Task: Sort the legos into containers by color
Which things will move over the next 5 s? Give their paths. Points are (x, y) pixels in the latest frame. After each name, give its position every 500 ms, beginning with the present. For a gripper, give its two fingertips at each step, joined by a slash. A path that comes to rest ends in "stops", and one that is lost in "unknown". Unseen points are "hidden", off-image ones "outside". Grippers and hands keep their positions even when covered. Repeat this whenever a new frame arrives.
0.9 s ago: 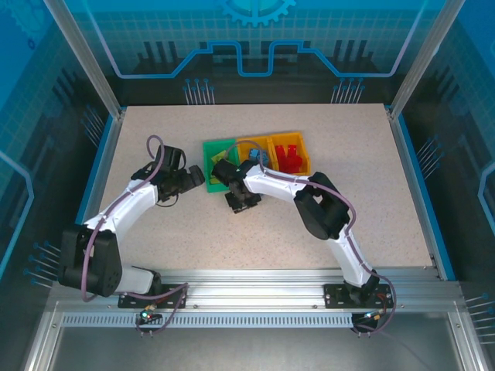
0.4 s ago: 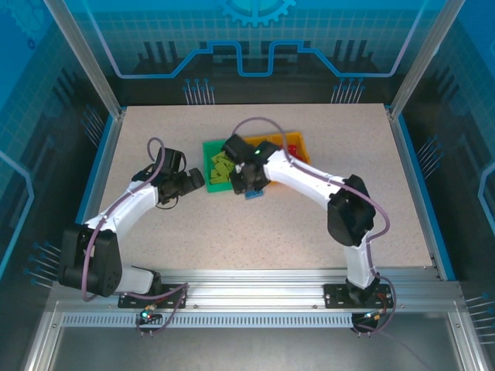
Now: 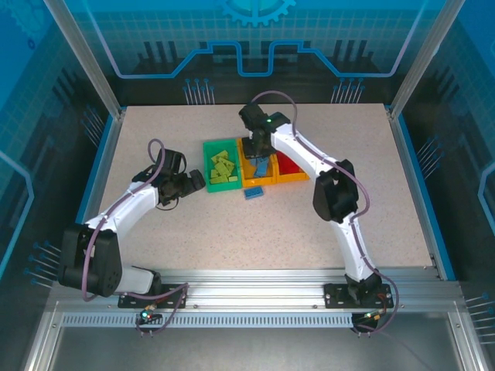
robot's left gripper: (174, 195)/(198, 183) (176, 195)/(199, 184) (176, 200)/(200, 189) (177, 202)/(200, 190) stops
robot's right gripper: (250, 155)/(257, 154) (243, 160)/(263, 158) (244, 193)/(266, 187) (239, 204)/(263, 197) (241, 202)/(264, 195) (245, 205)/(267, 197) (245, 198)/(267, 189) (243, 198)/(261, 189) (245, 201)/(259, 194) (246, 155)/(262, 153) (241, 153)/(258, 151)

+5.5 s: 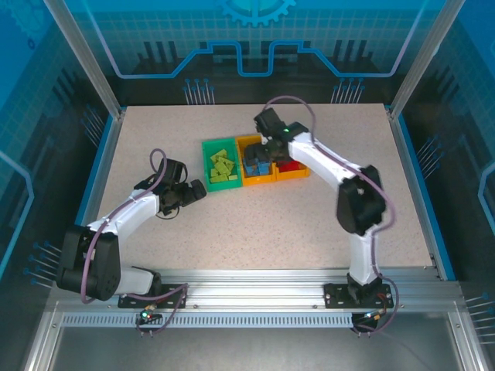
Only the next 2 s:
robot's left gripper: (176, 205)/(199, 193) (161, 194)/(187, 187) (163, 179)/(190, 180) (155, 178)/(182, 175) (156, 176)/(182, 174)
robot's right gripper: (251, 159)/(277, 155) (314, 179)/(341, 175) (323, 172)/(350, 170) stops

